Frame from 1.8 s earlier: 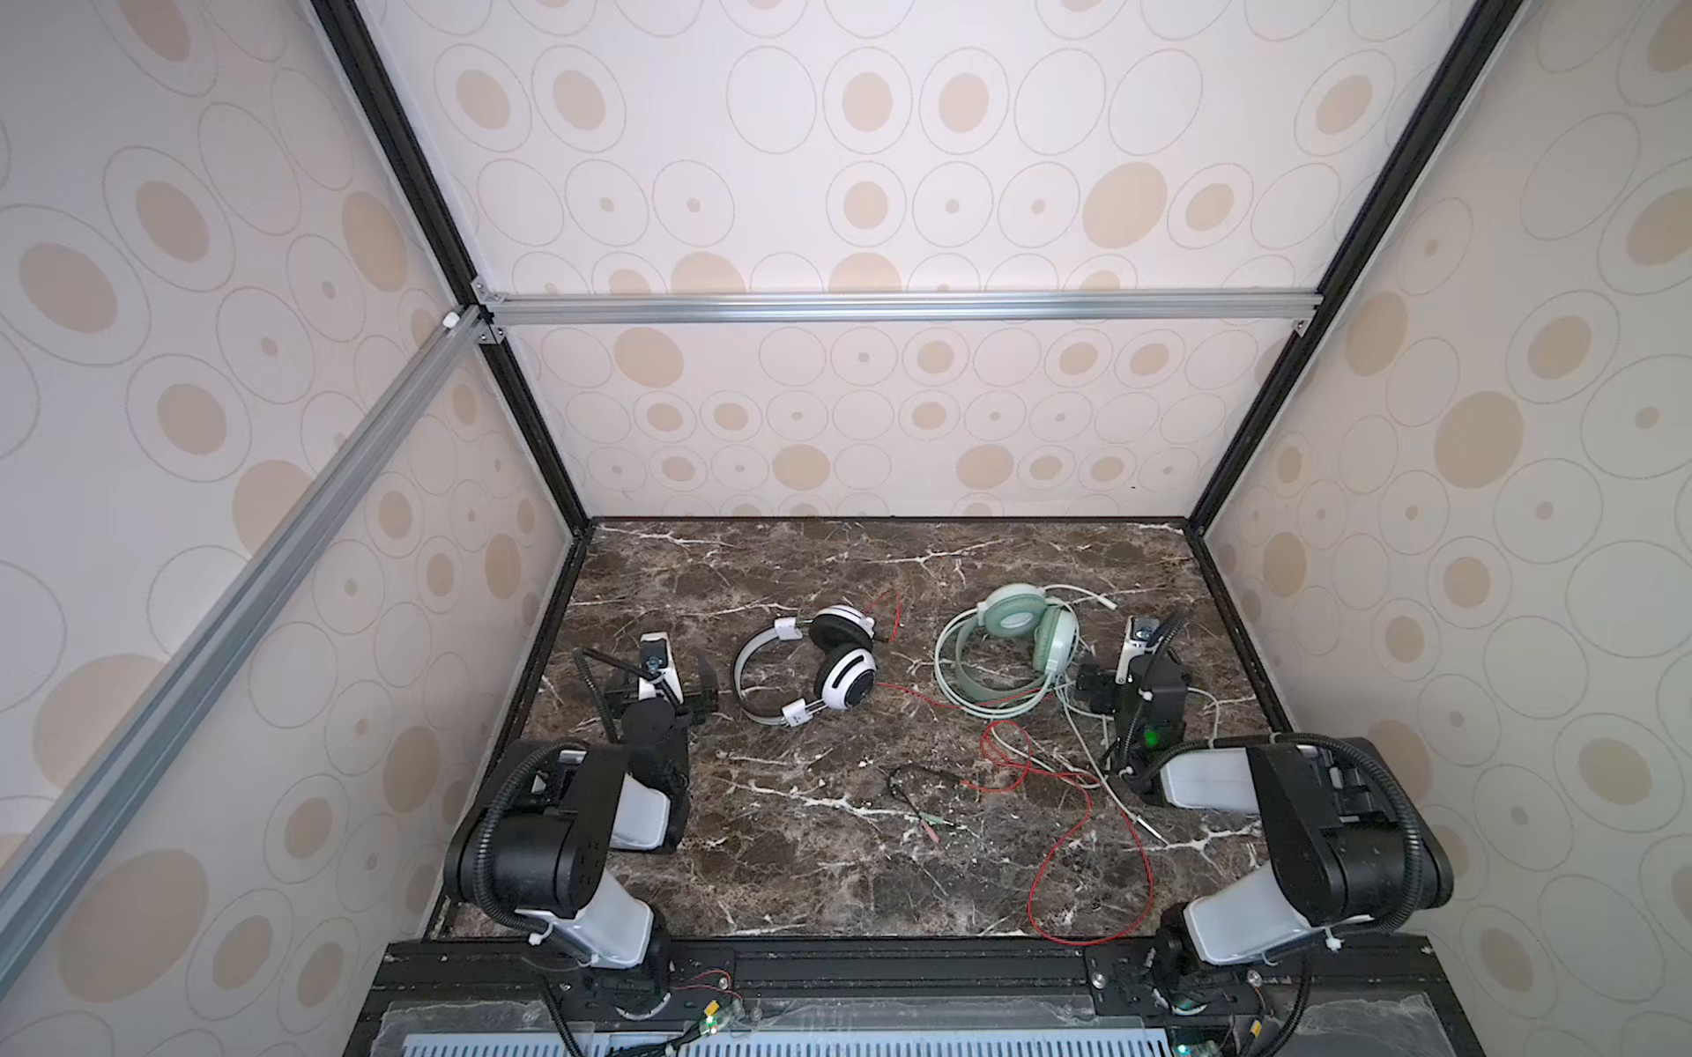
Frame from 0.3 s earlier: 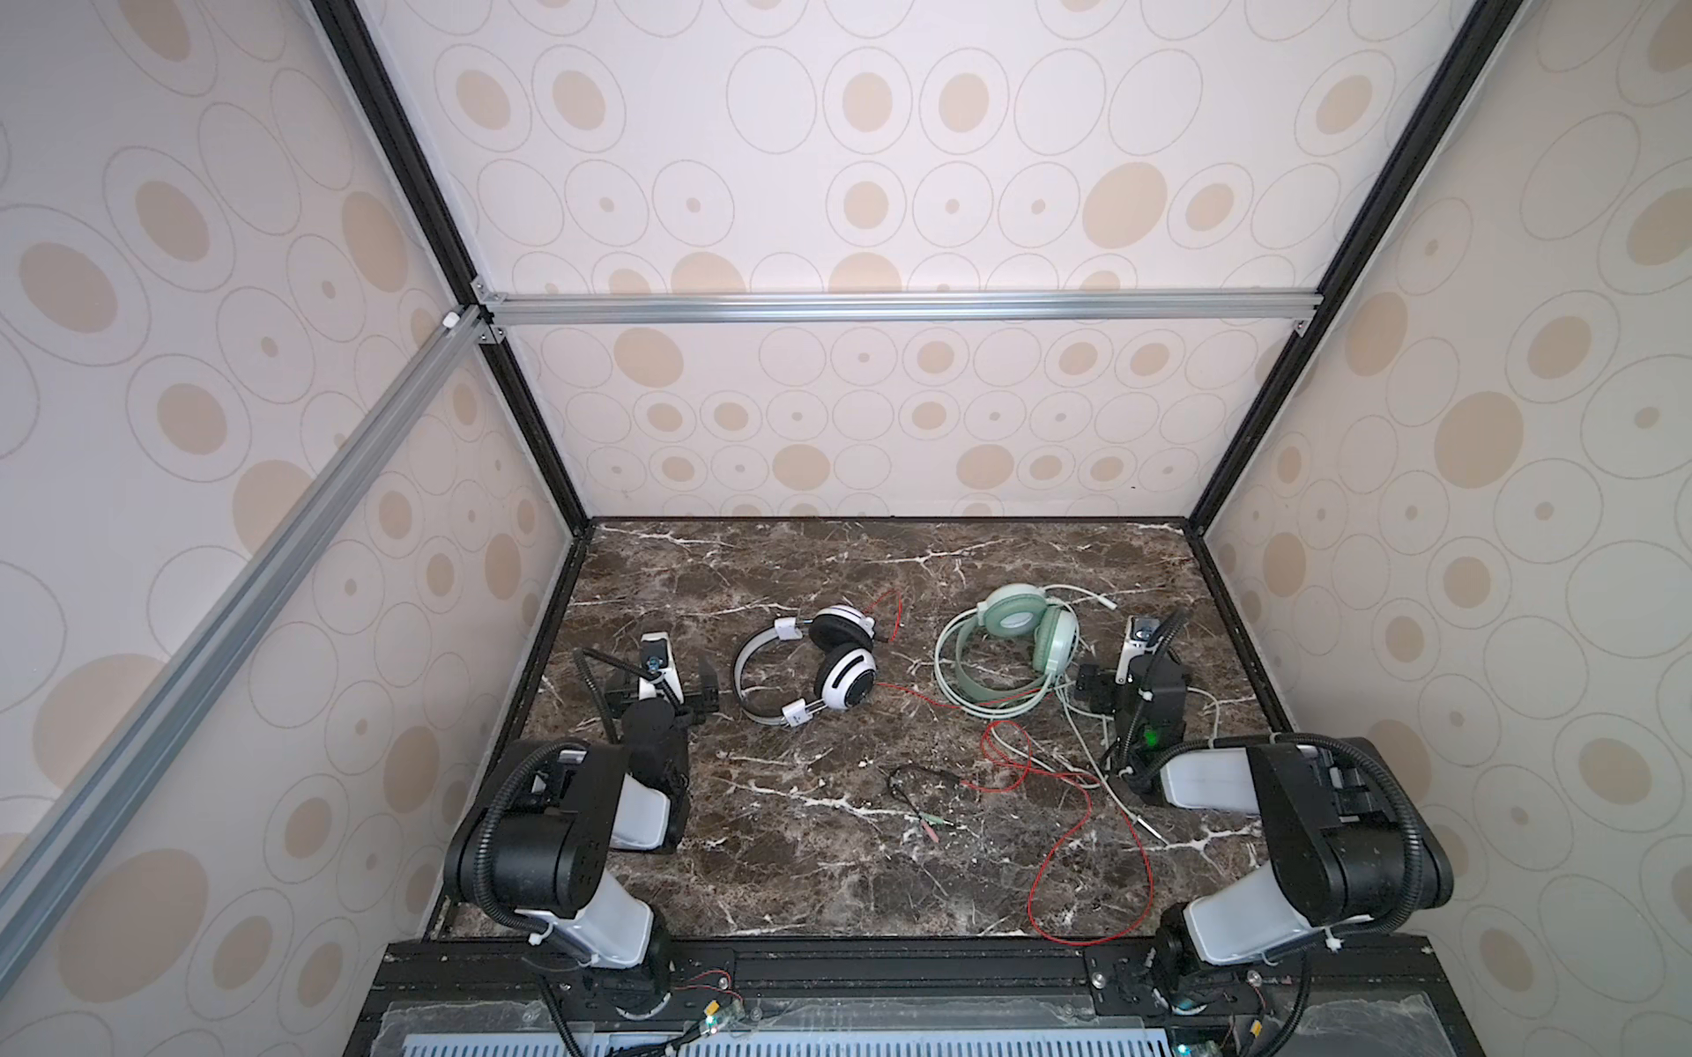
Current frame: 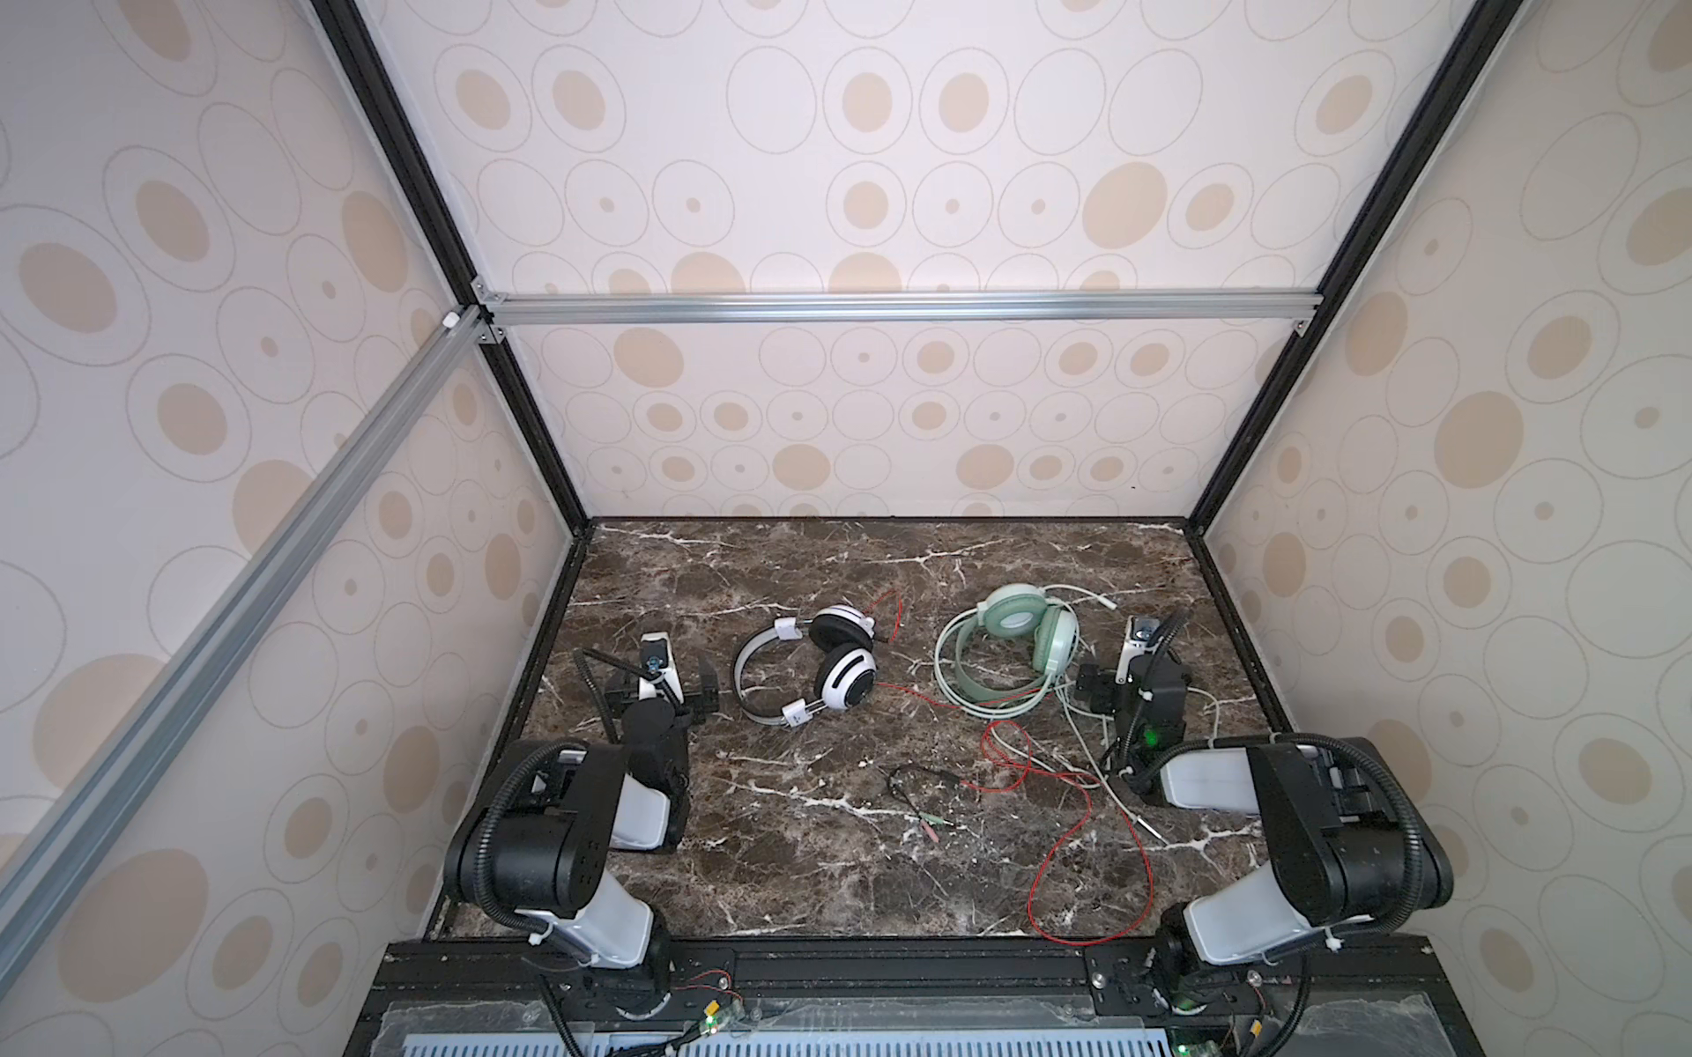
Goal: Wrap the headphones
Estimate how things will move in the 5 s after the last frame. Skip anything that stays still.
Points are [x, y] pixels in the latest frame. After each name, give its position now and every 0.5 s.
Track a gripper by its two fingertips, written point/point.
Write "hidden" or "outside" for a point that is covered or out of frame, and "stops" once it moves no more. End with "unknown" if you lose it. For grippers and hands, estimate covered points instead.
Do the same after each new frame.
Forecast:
white and black headphones: [814, 663] [814, 663] [814, 663] [814, 663] [814, 663] [814, 663] [814, 663] [814, 663] [813, 652] [812, 595] [814, 557]
left gripper: [698, 655]/[714, 671] [698, 655]/[714, 671] [700, 655]/[716, 669] [694, 641]/[710, 660] [715, 613]/[728, 638] [731, 622]/[741, 651] [743, 646]/[750, 677] [747, 662]/[749, 682] [742, 647]/[742, 659] [733, 587]/[733, 597] [725, 542]/[725, 552]
right gripper: [1076, 674]/[1092, 650] [1076, 674]/[1092, 650] [1078, 672]/[1094, 648] [1083, 665]/[1099, 641] [1048, 649]/[1062, 622] [1003, 643]/[1014, 613] [957, 640]/[966, 609] [935, 633]/[943, 601] [933, 623]/[936, 599] [943, 618]/[943, 607] [946, 621]/[946, 613]

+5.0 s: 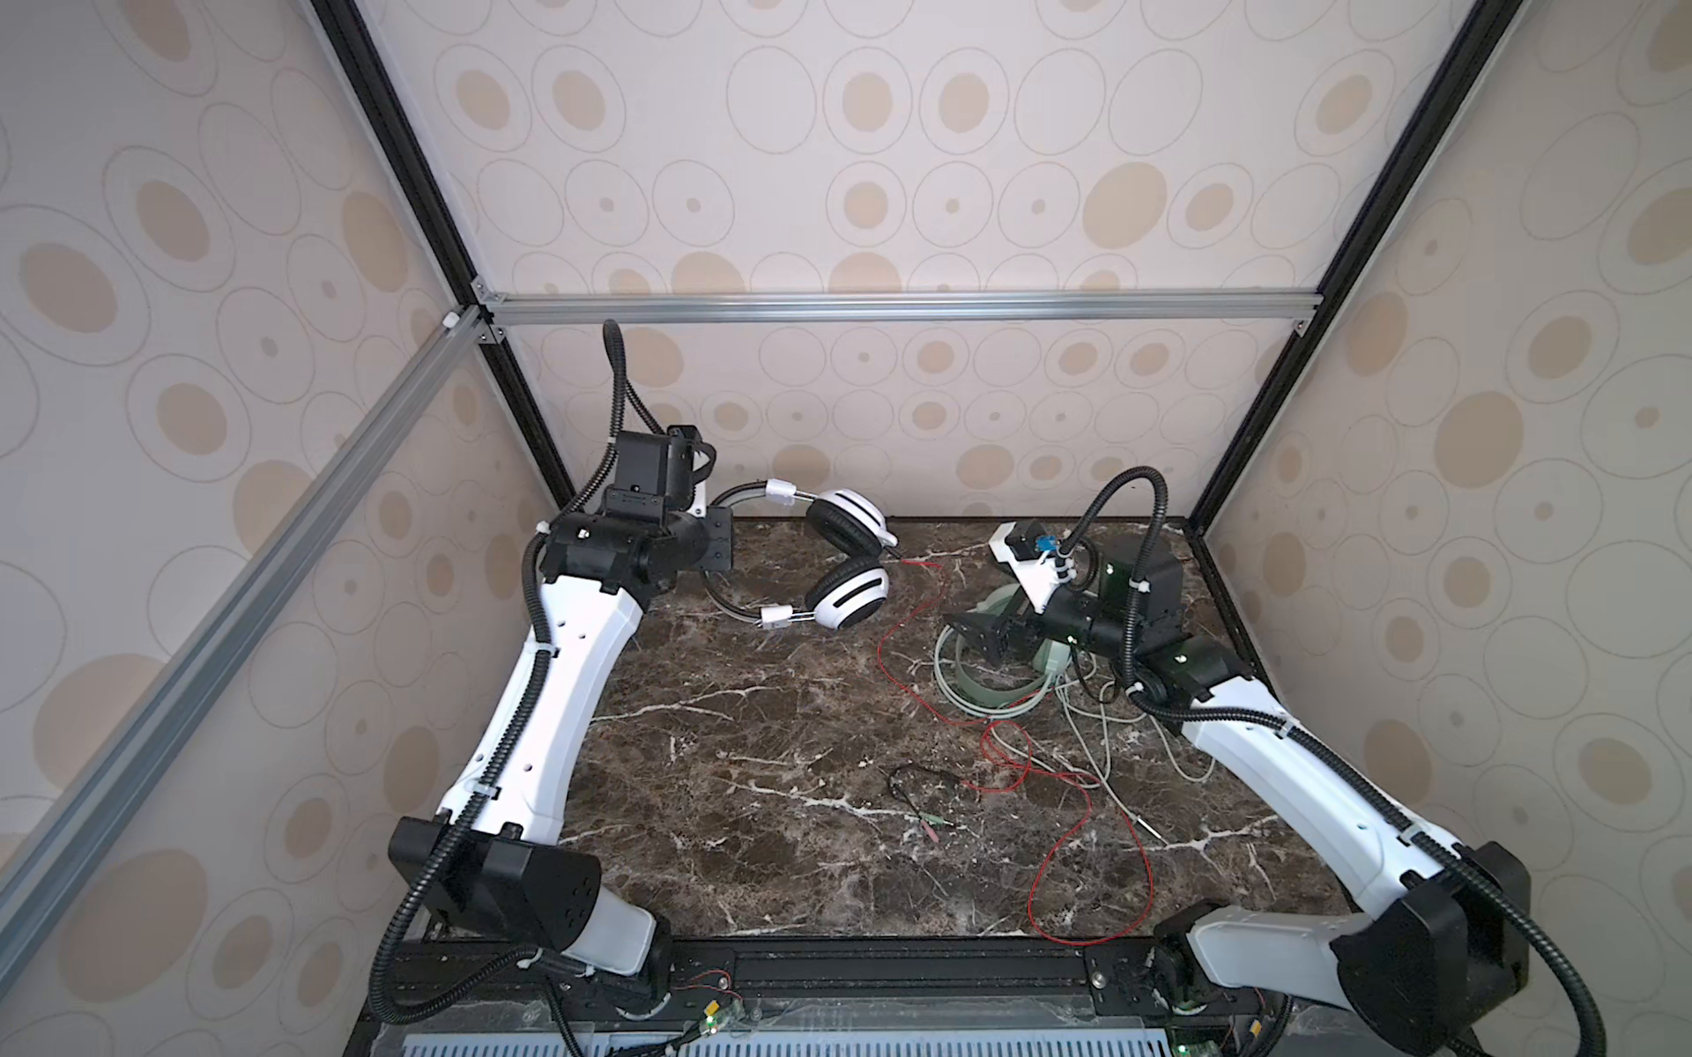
white and black headphones: [814, 555] [830, 542] [834, 516] [838, 491] [841, 489] [808, 488] [793, 518] [796, 560] [835, 623] [871, 673] [883, 692]
left gripper: [724, 539]/[724, 550] [730, 523]/[730, 534] [730, 504]/[730, 515] [730, 486]/[730, 497] [736, 487]/[736, 498] [710, 504]/[713, 515] [699, 537]/[701, 548] [707, 570]/[709, 580] [749, 607]/[747, 617] [779, 636]/[776, 647] [788, 646]/[786, 657]
right gripper: [947, 621]/[947, 613] [928, 587]/[928, 576] [925, 574]/[927, 564] [922, 565]/[925, 554] [918, 590]/[921, 582] [935, 602]/[938, 594] [965, 633]/[968, 625] [959, 644]/[961, 636] [899, 624]/[902, 616] [865, 615]/[868, 607] [863, 609]/[866, 601]

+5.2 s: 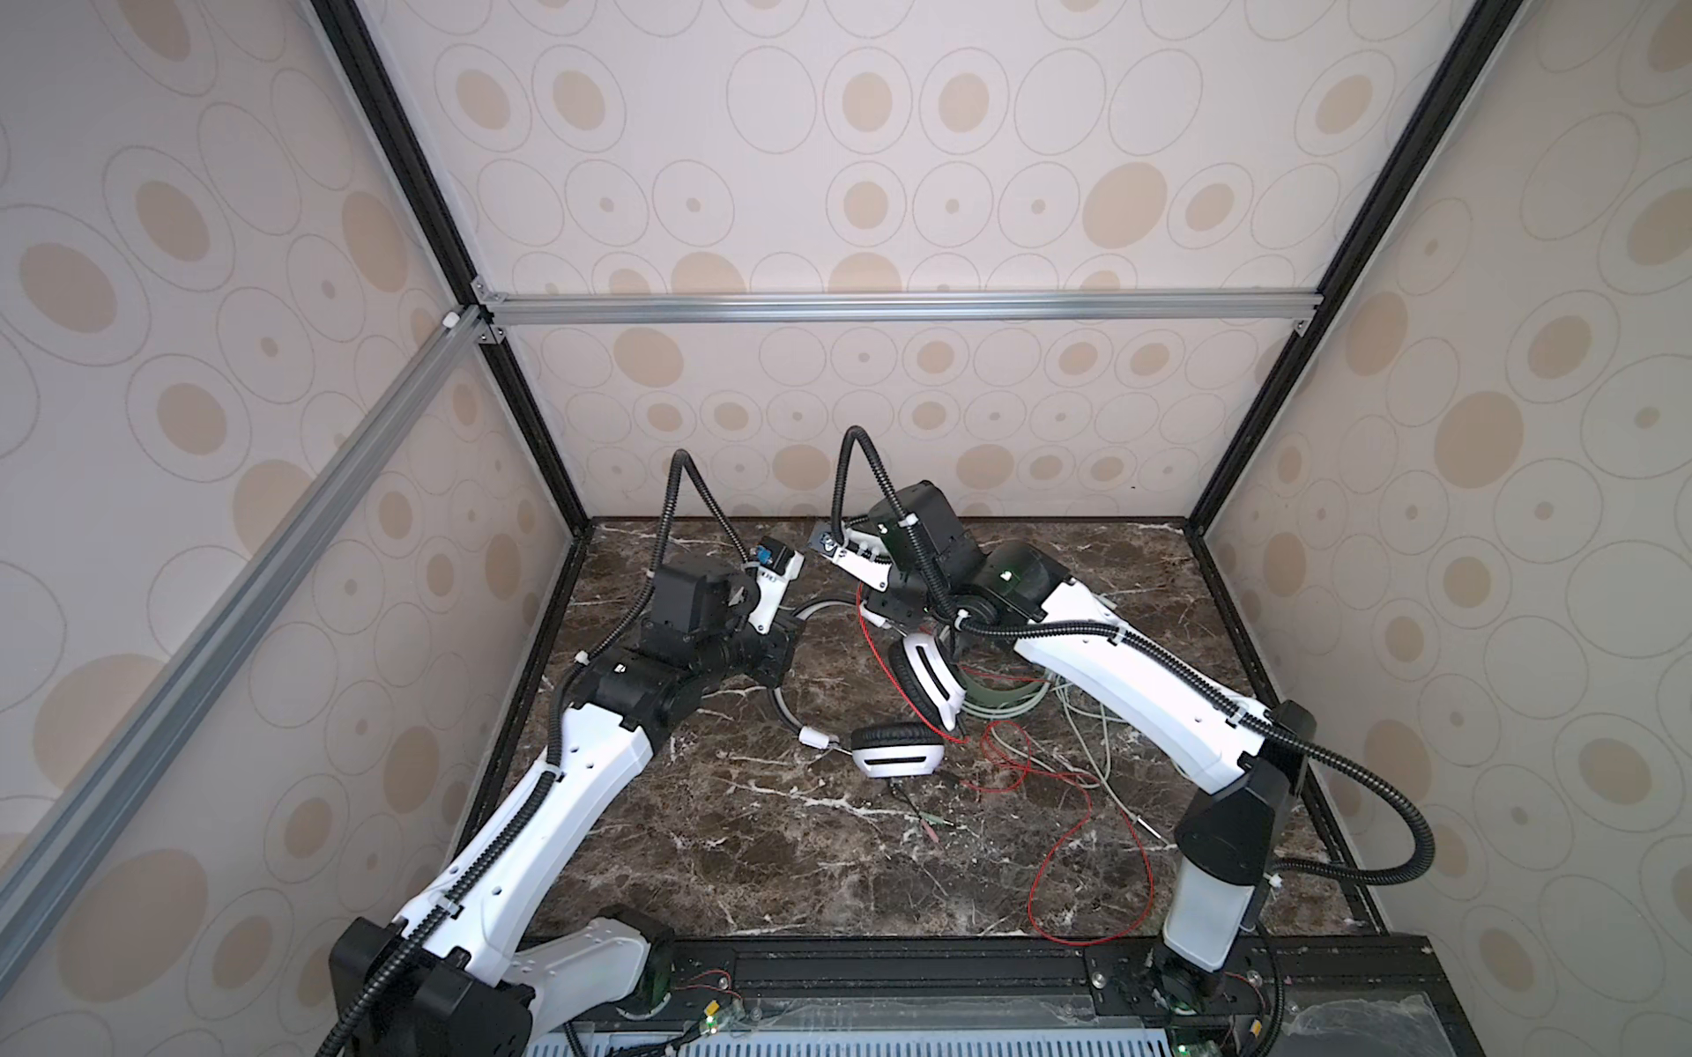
white and black headphones: [886, 695] [890, 687] [898, 659] [905, 624] [908, 562] [893, 550] [891, 549] [887, 537] [868, 503] [836, 479] [800, 488]
red headphone cable: [1005, 787] [1008, 787] [1012, 784] [1015, 780] [1015, 769] [1015, 766] [1015, 766] [1012, 763] [999, 753] [993, 745] [975, 746]
left gripper: [791, 647]/[788, 658] [792, 644]/[789, 655] [795, 621]/[793, 631] [798, 589]/[795, 600] [795, 528]/[792, 539] [783, 526]/[783, 536] [783, 523]/[783, 533] [781, 511]/[781, 522] [759, 494]/[759, 505] [728, 493]/[730, 504] [698, 518]/[700, 529]
right gripper: [864, 605]/[867, 597] [896, 595]/[898, 587] [943, 598]/[946, 590] [978, 606]/[981, 598] [965, 637]/[967, 629] [962, 635]/[964, 627] [951, 641]/[954, 633] [938, 656]/[941, 648] [937, 671]/[939, 663] [949, 677]/[952, 669] [948, 727]/[951, 719]

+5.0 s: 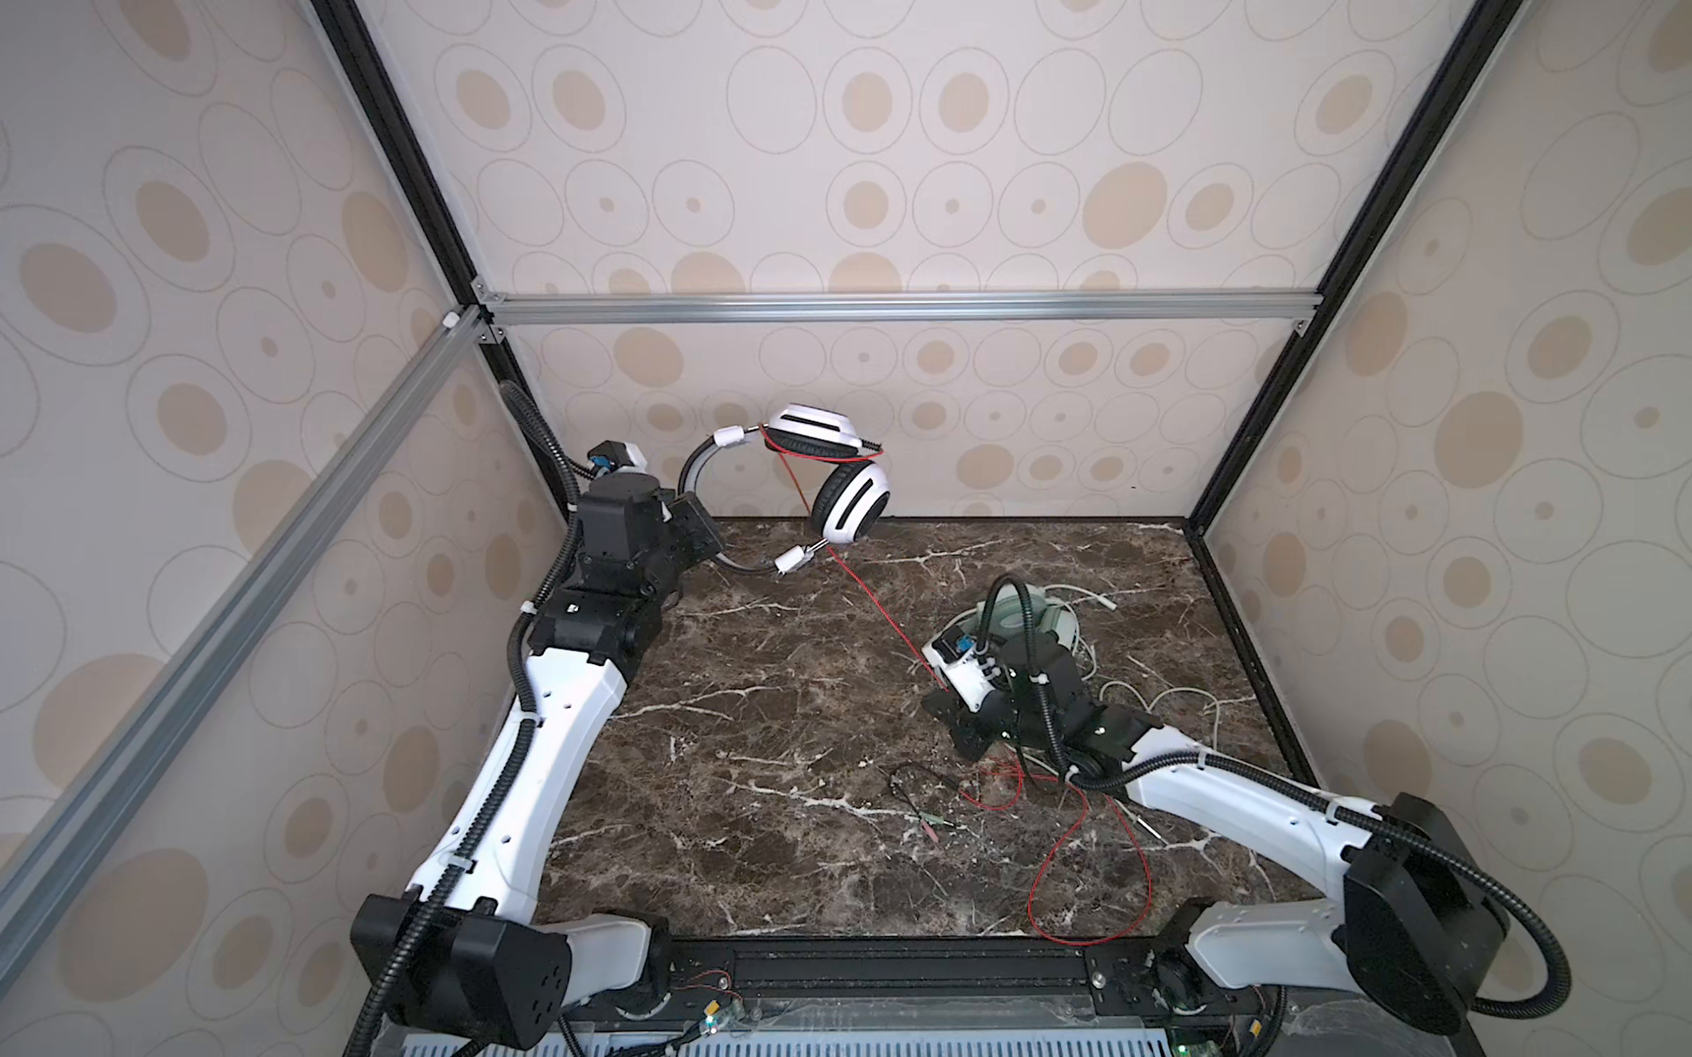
white and black headphones: [801, 484] [780, 552] [812, 645] [835, 713] [858, 718] [869, 682] [890, 616] [904, 550] [894, 499] [844, 466] [795, 500]
red headphone cable: [976, 745] [973, 756] [973, 772] [977, 785] [980, 783] [977, 769] [970, 741] [964, 717] [954, 696] [936, 682] [914, 698]
left gripper: [698, 515]/[701, 526] [695, 563]/[698, 573] [732, 632]/[732, 642] [750, 675]/[748, 685] [760, 672]/[757, 682] [767, 628]/[764, 638] [780, 555]/[777, 565] [785, 499]/[783, 509] [773, 468]/[771, 479] [726, 466]/[729, 477] [690, 510]/[694, 521]
right gripper: [949, 727]/[952, 719] [931, 727]/[936, 719] [899, 695]/[904, 687] [882, 646]/[888, 638] [890, 609]/[895, 601] [888, 619]/[890, 611] [898, 636]/[900, 628] [895, 656]/[898, 648] [891, 675]/[894, 667] [897, 698]/[900, 690] [898, 741]/[902, 733]

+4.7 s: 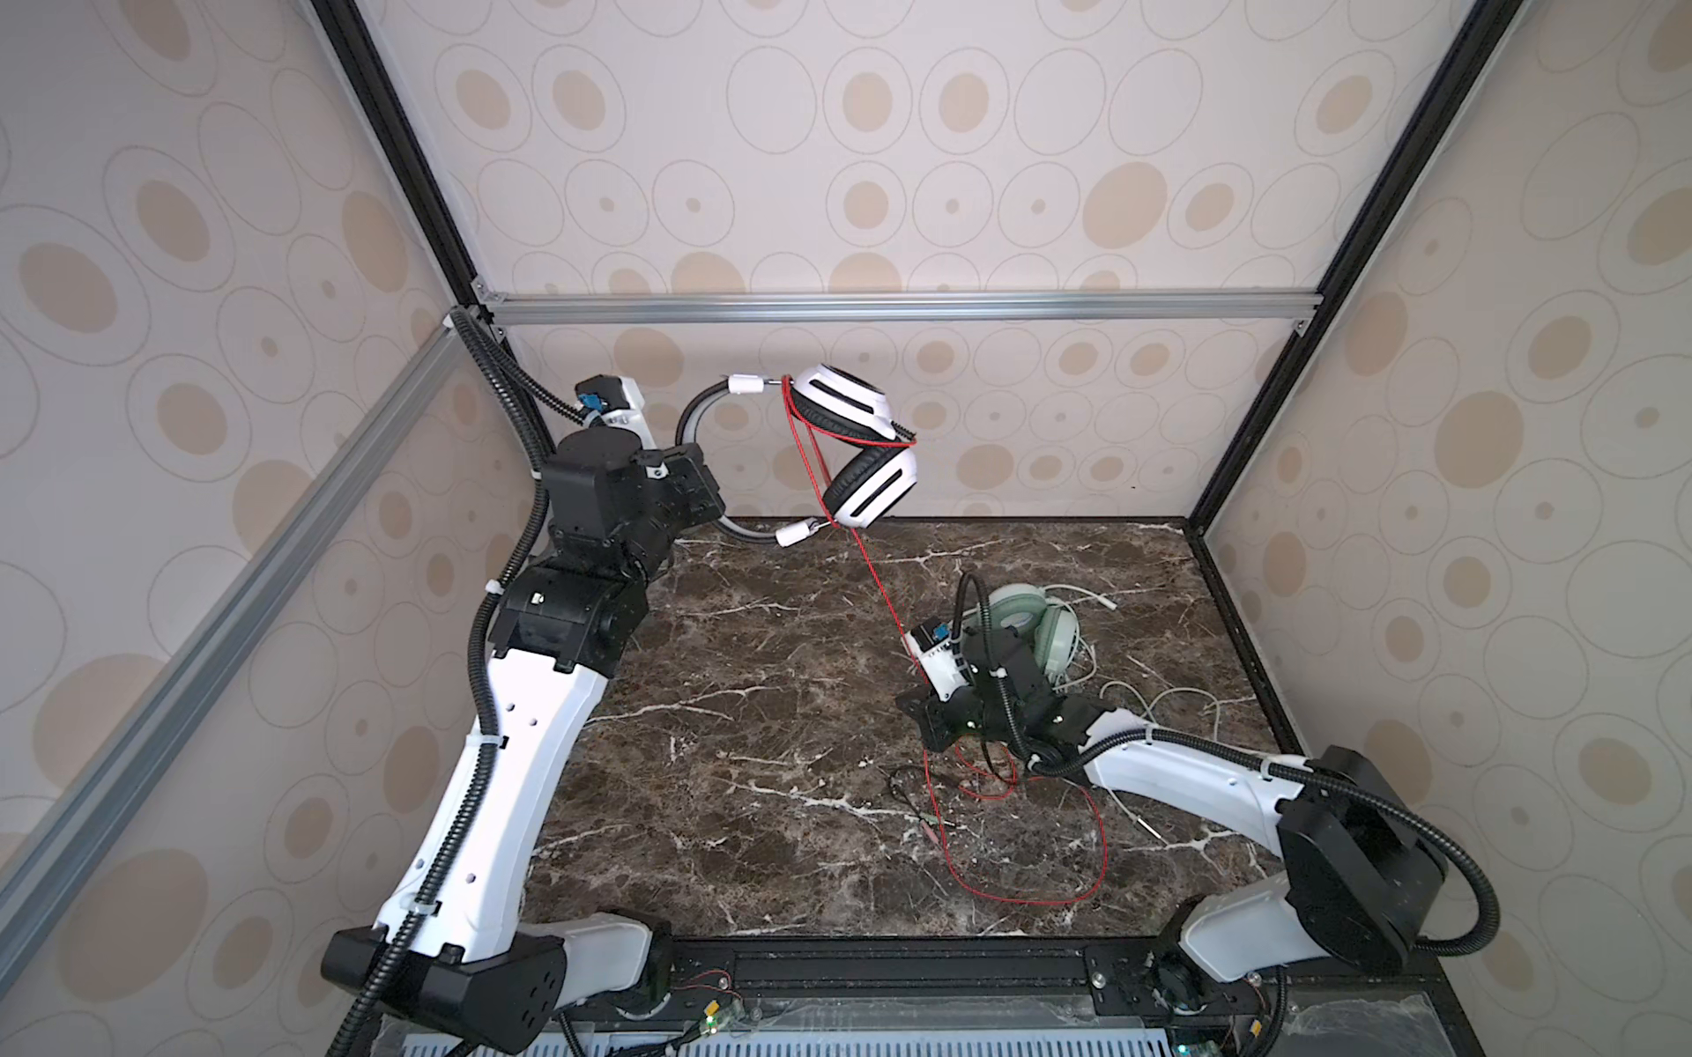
white and black headphones: [817, 455] [781, 530] [786, 621] [824, 698] [853, 725] [872, 697] [887, 625] [875, 543] [826, 479] [784, 519] [794, 599]
red headphone cable: [928, 679] [904, 710] [903, 738] [918, 754] [925, 752] [927, 725] [930, 683] [918, 638] [891, 603] [865, 624] [864, 661]
left gripper: [701, 470]/[706, 481] [683, 537]/[686, 548] [700, 613]/[700, 623] [737, 670]/[734, 681] [755, 680]/[752, 690] [771, 639]/[768, 650] [780, 563]/[778, 573] [763, 500]/[762, 511] [709, 485]/[711, 496] [689, 530]/[692, 540] [711, 596]/[713, 607]
right gripper: [901, 708]/[904, 700] [896, 762]/[901, 754] [887, 742]/[893, 734] [884, 668]/[889, 660] [892, 622]/[898, 614] [899, 618]/[904, 610] [901, 631]/[904, 623] [890, 661]/[892, 653] [876, 690]/[879, 682] [885, 701]/[889, 693] [889, 666]/[895, 658]

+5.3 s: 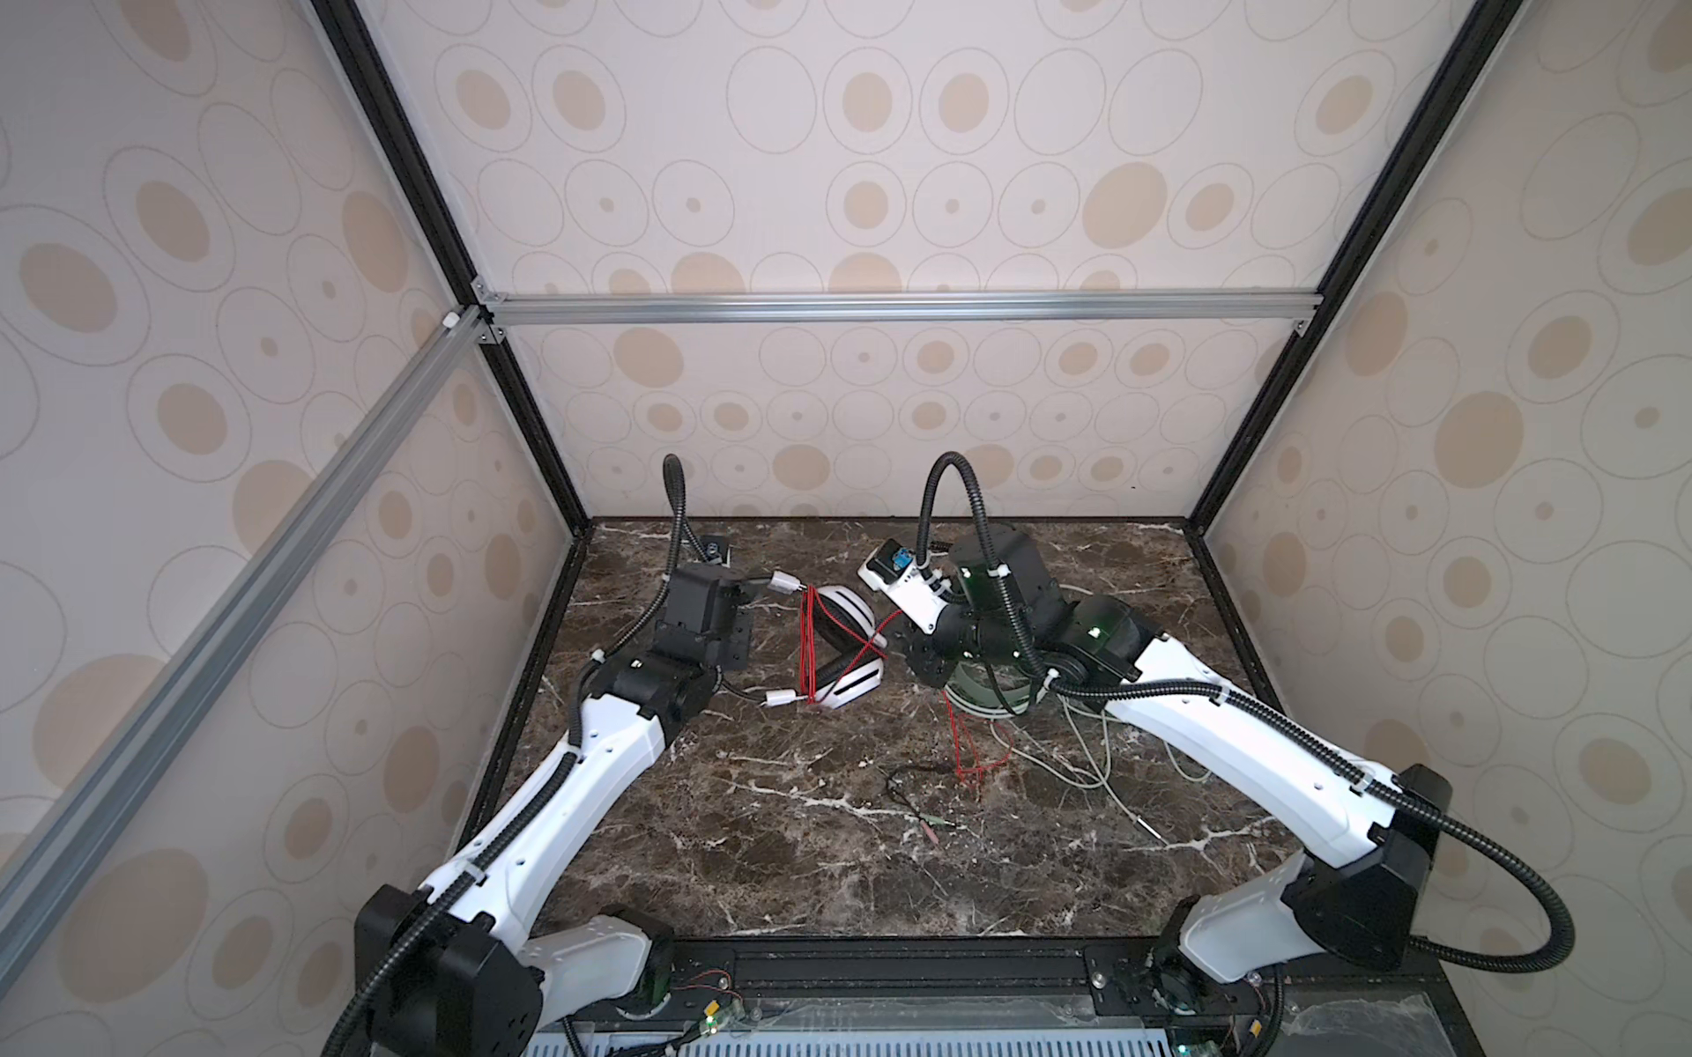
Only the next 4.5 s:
white and black headphones: [820, 645] [864, 719] [878, 721] [888, 674] [909, 592] [897, 541] [849, 489] [798, 484] [788, 589] [820, 663]
red headphone cable: [875, 682] [894, 724] [894, 719] [904, 682] [909, 602] [901, 562] [863, 527] [820, 531] [806, 613] [830, 661]
left gripper: [735, 634]/[735, 645] [764, 682]/[761, 692] [780, 671]/[777, 682] [791, 613]/[788, 624] [801, 534]/[798, 544] [786, 488]/[784, 498] [735, 471]/[736, 482] [695, 494]/[698, 505] [709, 589]/[709, 600] [743, 645]/[740, 655]
right gripper: [891, 642]/[896, 634] [891, 639]/[896, 632] [904, 624]/[909, 616] [917, 629]/[920, 621] [909, 637]/[912, 629] [892, 650]/[895, 642] [879, 677]/[882, 669] [867, 724]/[872, 716] [883, 740]/[888, 732] [875, 655]/[880, 647]

